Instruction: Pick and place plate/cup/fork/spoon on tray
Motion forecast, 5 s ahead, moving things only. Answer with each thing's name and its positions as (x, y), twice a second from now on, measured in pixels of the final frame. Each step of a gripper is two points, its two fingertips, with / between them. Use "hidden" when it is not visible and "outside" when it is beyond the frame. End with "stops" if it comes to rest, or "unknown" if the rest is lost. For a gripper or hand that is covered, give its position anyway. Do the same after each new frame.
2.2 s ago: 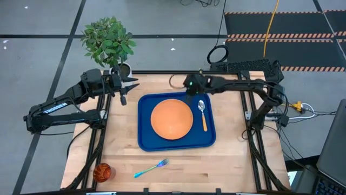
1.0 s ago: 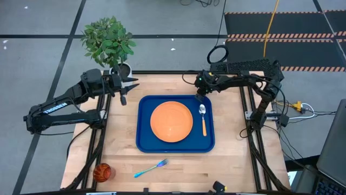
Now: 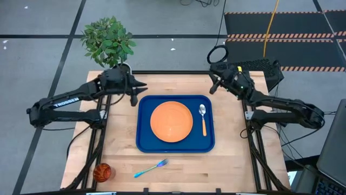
amber translucent cup: (104, 173) (104, 173) (104, 173) (104, 173) (104, 173) (104, 173) (104, 173) (104, 173) (107, 172) (115, 164) (130, 137)
robot's left gripper: (147, 86)/(147, 89) (140, 112)/(140, 116) (118, 162)/(117, 166) (113, 166)/(112, 170) (113, 164)/(110, 168) (108, 163)/(105, 167) (110, 163)/(107, 167) (111, 163)/(109, 165) (115, 161)/(115, 161) (119, 154)/(119, 154) (131, 127)/(131, 128)
robot's right gripper: (208, 70)/(211, 68) (212, 66)/(215, 63) (213, 64)/(216, 62) (209, 69)/(211, 67) stops

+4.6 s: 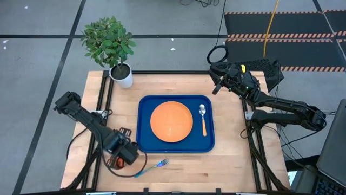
amber translucent cup: (116, 162) (134, 131) (143, 102) (143, 96) (144, 98) (144, 100) (144, 102) (145, 102) stops
robot's left gripper: (122, 150)/(122, 150) (132, 120)/(132, 120) (138, 96)/(138, 96) (139, 91)/(139, 91) (141, 92)/(141, 92) (142, 93)/(142, 93) (143, 94)/(143, 94) stops

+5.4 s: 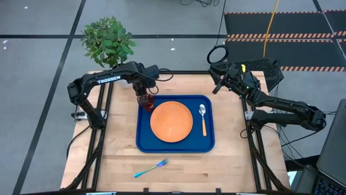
robot's left gripper: (141, 91)/(142, 93) (145, 88)/(145, 91) (142, 126)/(142, 128) (143, 164)/(143, 166) (137, 164)/(137, 166) (139, 164)/(138, 165) (144, 165)/(143, 167) (143, 177)/(141, 178) (143, 175)/(142, 177) (147, 169)/(148, 171) (149, 167)/(149, 169)
robot's right gripper: (210, 69)/(212, 66) (208, 69)/(210, 67) (206, 73)/(207, 71) (203, 80)/(204, 77) (203, 81)/(204, 78) (204, 79)/(205, 76) (199, 94)/(200, 91) (197, 112)/(197, 108) (198, 117)/(198, 114) (197, 122)/(197, 118) (196, 117)/(196, 114)

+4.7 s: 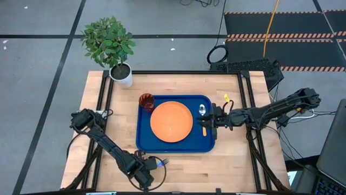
iridescent fork: (151, 168) (152, 169) (152, 169) (152, 169) (153, 169) (154, 169) (157, 168) (163, 167) (168, 165) (173, 163) (174, 162)
robot's left gripper: (148, 168)/(149, 170) (149, 167)/(149, 169) (152, 165)/(152, 167) (153, 167)/(154, 169) (153, 168)/(154, 170) (155, 172)/(155, 174) (156, 169)/(156, 171) (162, 169)/(162, 171) (168, 165)/(168, 165) (174, 163)/(174, 163) (182, 162)/(182, 162)
robot's right gripper: (196, 121)/(196, 118) (196, 114)/(196, 110) (196, 112)/(196, 109) (196, 112)/(196, 108) (196, 112)/(196, 108) (196, 112)/(196, 108) (196, 112)/(196, 109) (196, 112)/(196, 109) (196, 112)/(196, 109) (195, 113)/(196, 110) (192, 119)/(193, 116)

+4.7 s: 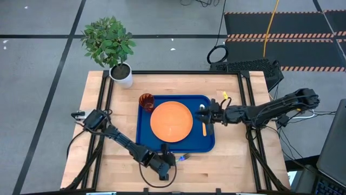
robot's left gripper: (175, 162)/(175, 162) (184, 163)/(184, 163) (183, 150)/(182, 151) (183, 134)/(183, 135) (191, 123)/(191, 124) (195, 121)/(195, 122) (194, 132)/(193, 133) (192, 138)/(192, 139) (183, 135)/(183, 136) stops
robot's right gripper: (194, 116)/(195, 112) (192, 119)/(193, 116) (189, 122)/(190, 119) (189, 126)/(190, 123) (189, 125)/(190, 122) (188, 125)/(189, 123) (187, 125)/(188, 122) (184, 123)/(185, 121) (184, 119)/(185, 117) stops

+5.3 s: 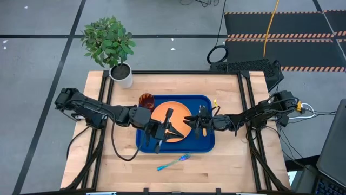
robot's right gripper: (183, 120)/(184, 117) (183, 128)/(183, 124) (183, 126)/(183, 122) (176, 130)/(176, 127) stops

